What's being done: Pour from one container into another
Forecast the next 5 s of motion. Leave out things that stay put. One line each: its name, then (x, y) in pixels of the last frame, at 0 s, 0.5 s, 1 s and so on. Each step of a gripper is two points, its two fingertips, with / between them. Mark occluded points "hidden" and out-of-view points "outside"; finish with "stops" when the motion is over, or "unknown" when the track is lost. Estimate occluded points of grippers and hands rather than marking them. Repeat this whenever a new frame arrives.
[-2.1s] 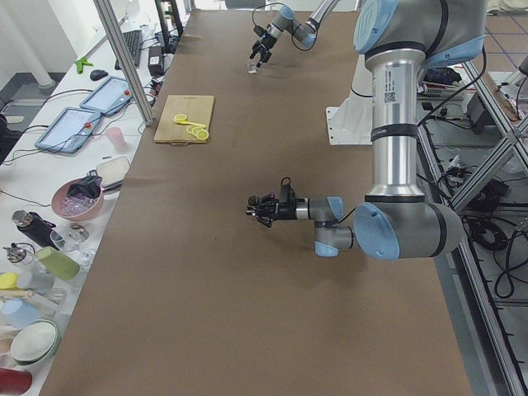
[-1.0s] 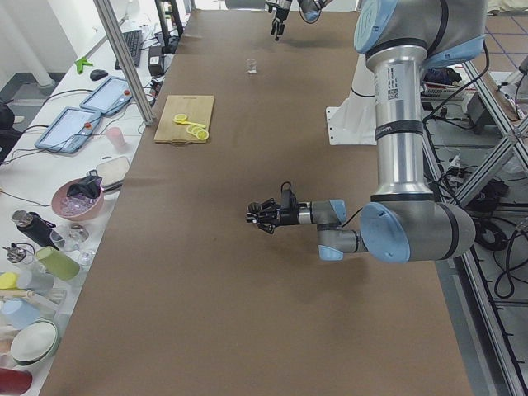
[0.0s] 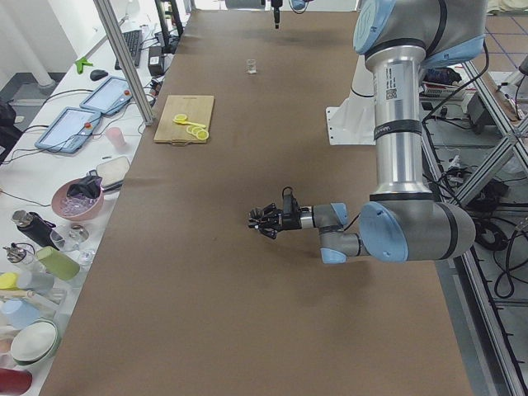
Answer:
robot's left gripper: (248, 225)/(249, 221) (249, 229)/(249, 224) (249, 230)/(249, 225) (249, 229)/(249, 225) (249, 228)/(249, 224) (249, 226)/(249, 222) (249, 223)/(249, 219) (249, 224)/(249, 216) (251, 229)/(253, 210) (251, 228)/(253, 208) (252, 223)/(254, 204)
robot's right gripper: (278, 29)/(277, 23) (276, 26)/(277, 20) (276, 25)/(277, 20) (273, 24)/(273, 19) (266, 19)/(266, 13) (261, 17)/(259, 9) (258, 17)/(256, 9) stops

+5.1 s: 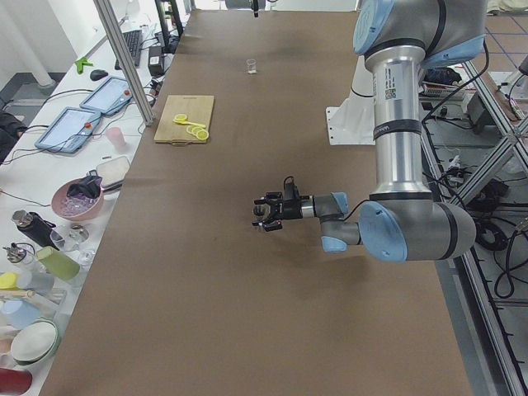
robot's left gripper: (252, 222)/(254, 203) (254, 213)/(257, 194) (255, 191)/(260, 173) (251, 165)/(259, 150) (233, 141)/(243, 129) (219, 133)/(231, 122) (206, 130)/(218, 119) (202, 141)/(214, 133) (197, 149)/(212, 140) (191, 162)/(208, 149) (191, 203)/(209, 185)
robot's right gripper: (257, 18)/(254, 11) (257, 18)/(254, 11) (257, 19)/(254, 11) (257, 19)/(254, 12) (257, 19)/(254, 12) (258, 19)/(255, 12) (259, 21)/(257, 14) (259, 21)/(257, 13) (260, 21)/(259, 13) (261, 16)/(260, 8) (265, 13)/(265, 6)

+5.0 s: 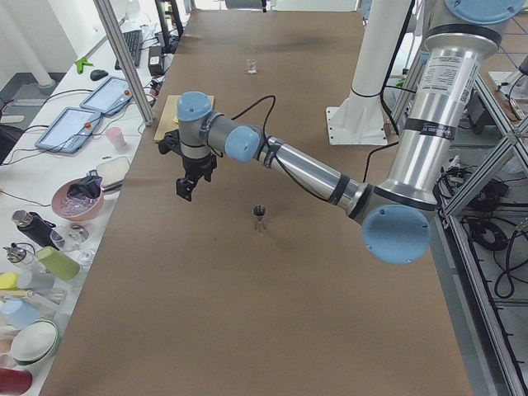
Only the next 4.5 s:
robot's left gripper: (190, 200)/(208, 182) (217, 246)/(229, 221) (248, 291)/(255, 261) (256, 298)/(262, 267) (257, 300)/(262, 269) (258, 303)/(263, 271) (257, 302)/(262, 271) stops

